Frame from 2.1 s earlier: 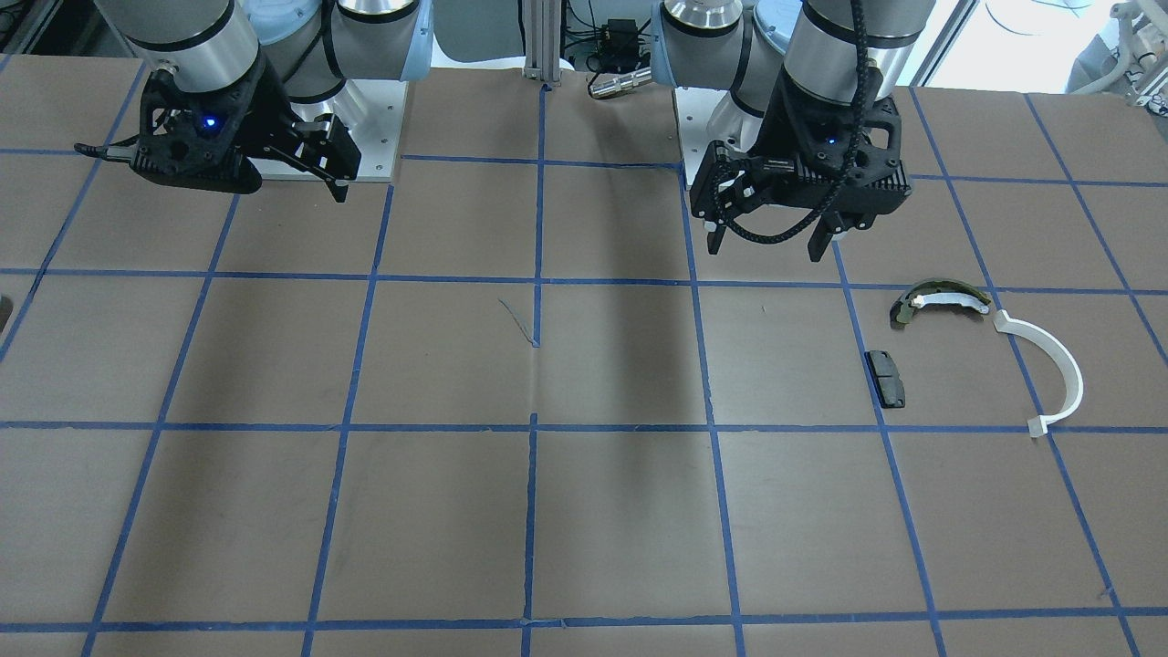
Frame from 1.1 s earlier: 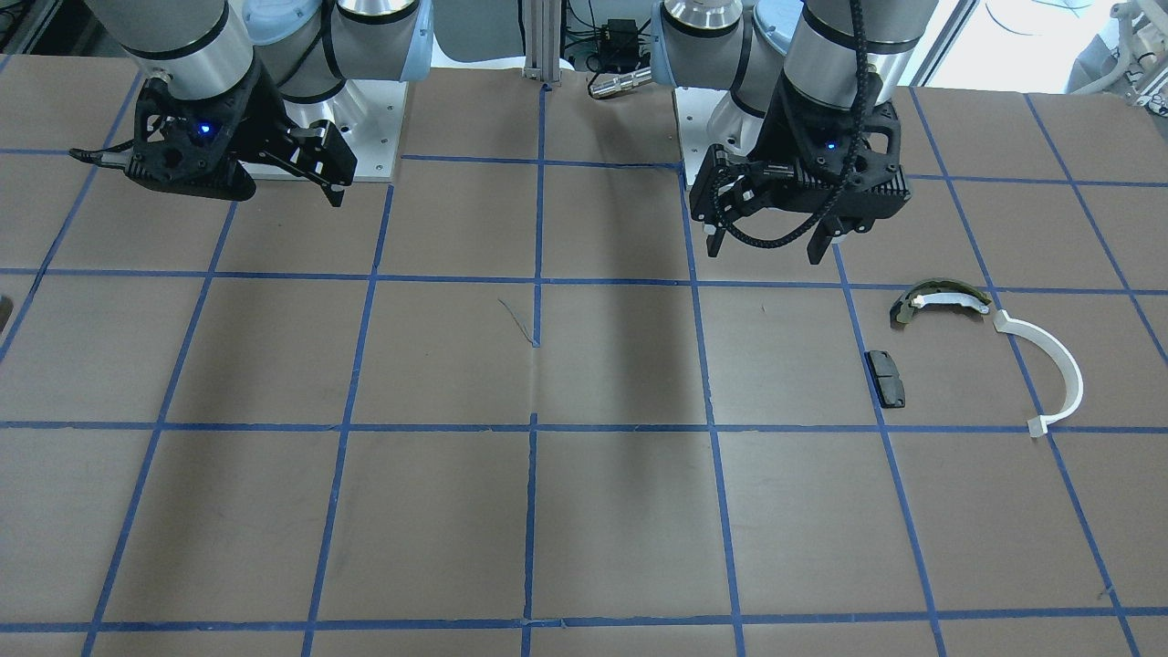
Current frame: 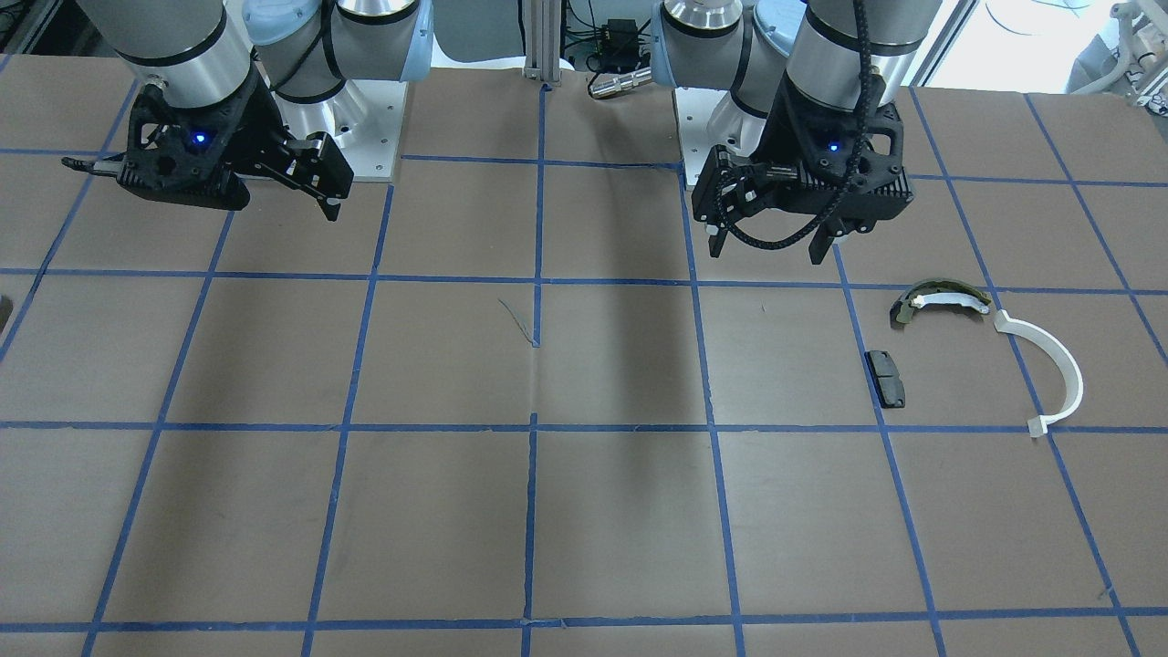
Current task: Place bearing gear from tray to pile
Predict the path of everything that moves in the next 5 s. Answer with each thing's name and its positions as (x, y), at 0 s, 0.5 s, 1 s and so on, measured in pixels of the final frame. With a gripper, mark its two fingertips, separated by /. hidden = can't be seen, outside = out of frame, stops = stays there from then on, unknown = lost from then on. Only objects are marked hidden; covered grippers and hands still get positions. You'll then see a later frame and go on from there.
robot's right gripper: (332, 213)/(247, 202) (292, 234)/(209, 221) (189, 252)/(105, 253) (50, 262)/outside outside outside outside outside outside outside outside

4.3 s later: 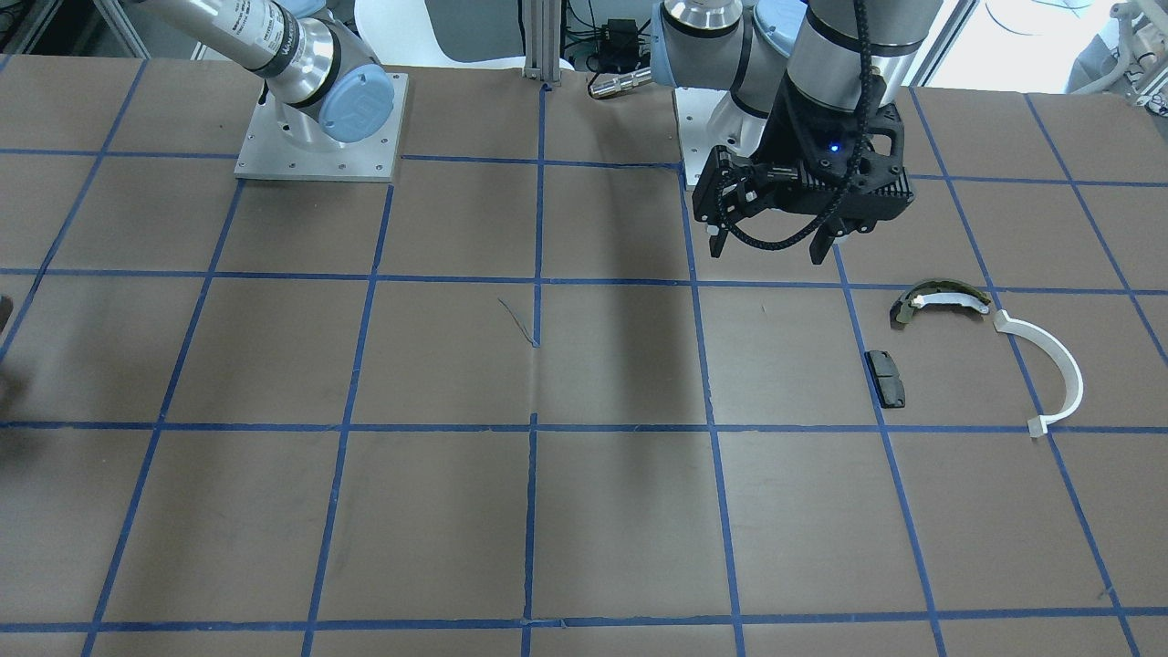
robot's left gripper: (808, 260)/(717, 253) (808, 260)/(717, 253) (808, 260)/(717, 253) (808, 259)/(716, 252) (807, 259)/(716, 252) (807, 259)/(716, 252) (805, 260)/(715, 253) (791, 265)/(705, 259) (746, 313)/(674, 310) (636, 352)/(572, 349) (603, 350)/(544, 345)
robot's right gripper: outside outside outside (28, 343)/(7, 350) (285, 358)/(265, 361) (509, 346)/(491, 346) (579, 336)/(563, 335) (587, 342)/(540, 341) (472, 354)/(403, 360) (277, 354)/(200, 363) (81, 330)/outside

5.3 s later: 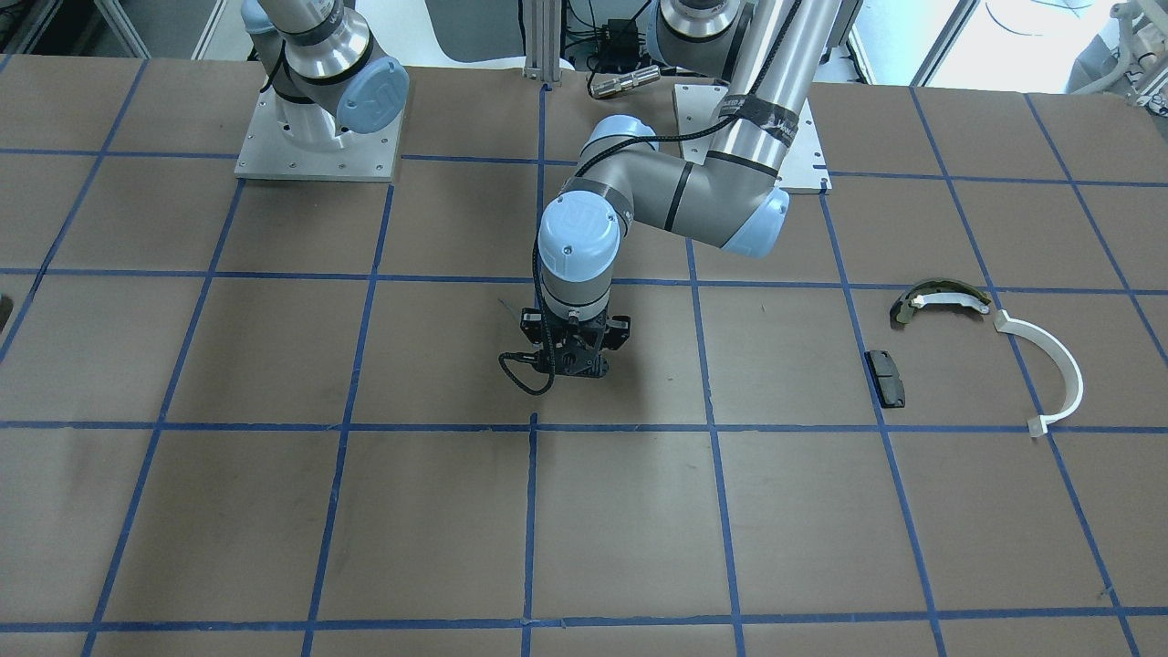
robot's left gripper: (598, 352)/(549, 347) (580, 356)/(565, 355) (628, 382)/(611, 381) (807, 405)/(788, 402) (942, 425)/(924, 421) (969, 422)/(952, 418) (998, 425)/(944, 412) (1013, 411)/(935, 399) (890, 354)/(806, 357) (820, 283)/(729, 283) (821, 275)/(729, 276)
robot's right gripper: outside outside outside outside outside outside outside outside (112, 301)/(93, 300) (333, 297)/(316, 292) (476, 324)/(460, 319)

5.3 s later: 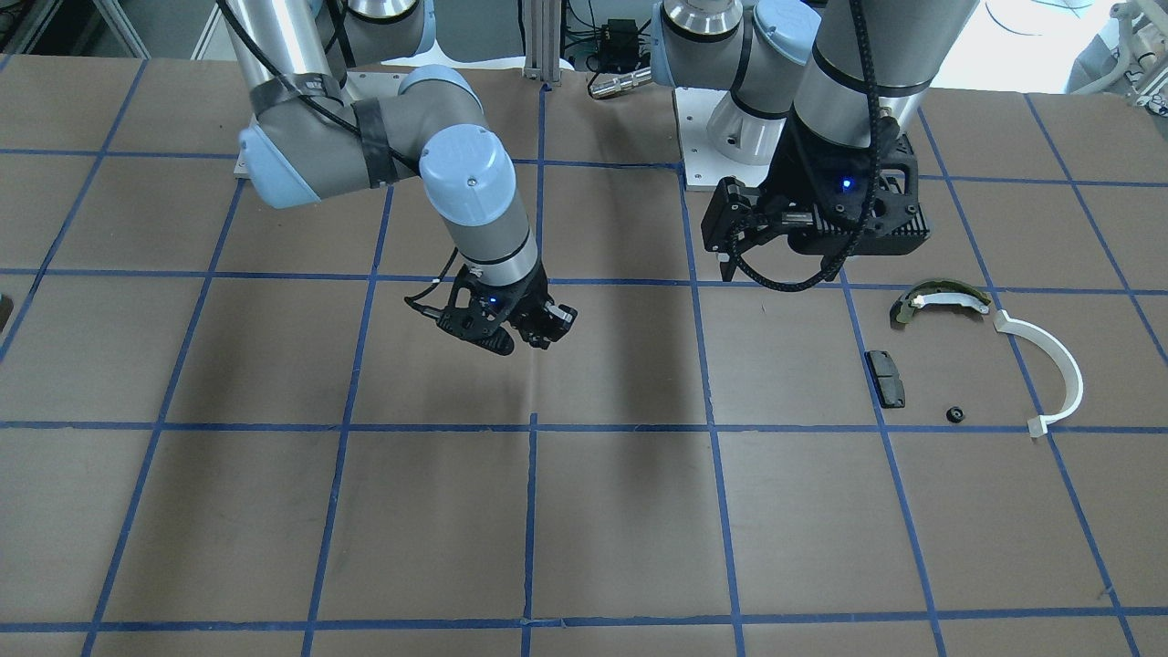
robot's left gripper: (820, 275)/(728, 275) (817, 275)/(726, 275) (815, 289)/(725, 288) (763, 345)/(685, 345) (646, 363)/(581, 364) (629, 360)/(568, 359) (614, 367)/(574, 365) (606, 378)/(590, 376) (727, 394)/(708, 393) (921, 388)/(902, 385) (1003, 406)/(985, 402)
robot's right gripper: (545, 340)/(530, 334) (596, 351)/(582, 345) (607, 363)/(561, 346) (514, 342)/(448, 330) (380, 294)/(303, 289) (337, 227)/(250, 224) (324, 219)/(234, 220) (297, 228)/(208, 227) (308, 213)/(220, 207) (341, 208)/(253, 205) (339, 208)/(251, 206)

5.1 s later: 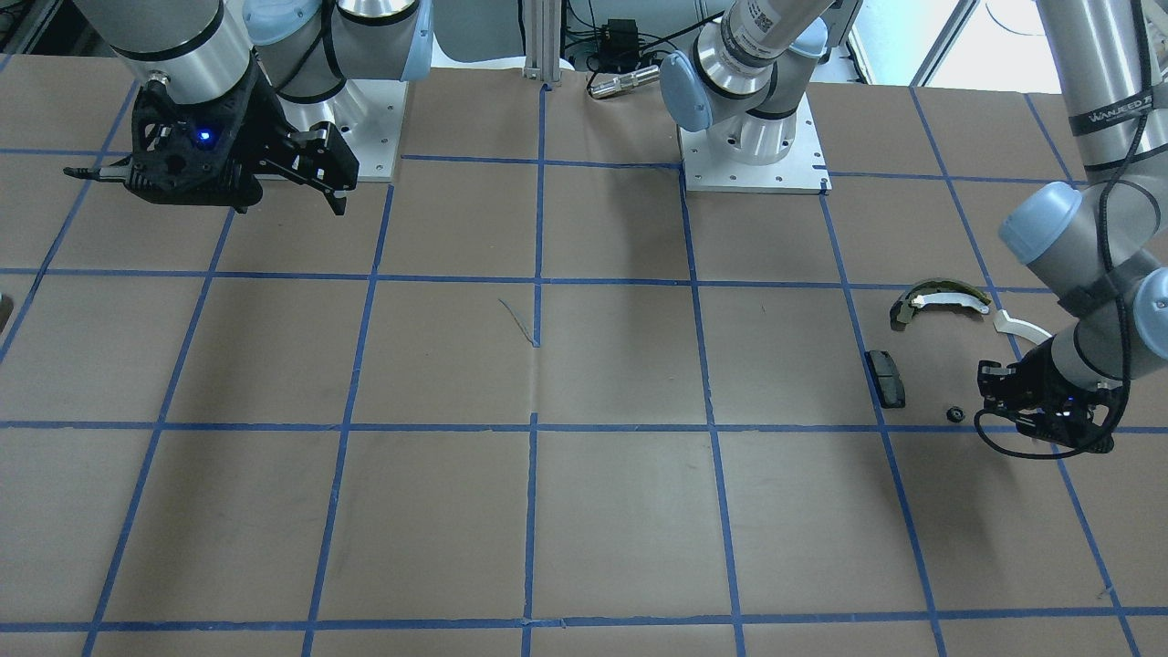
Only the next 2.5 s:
robot's left gripper: (1003, 408)/(986, 403) (999, 412)/(983, 408) (1024, 410)/(968, 396) (996, 355)/(922, 345) (883, 282)/(795, 282) (819, 232)/(725, 226)

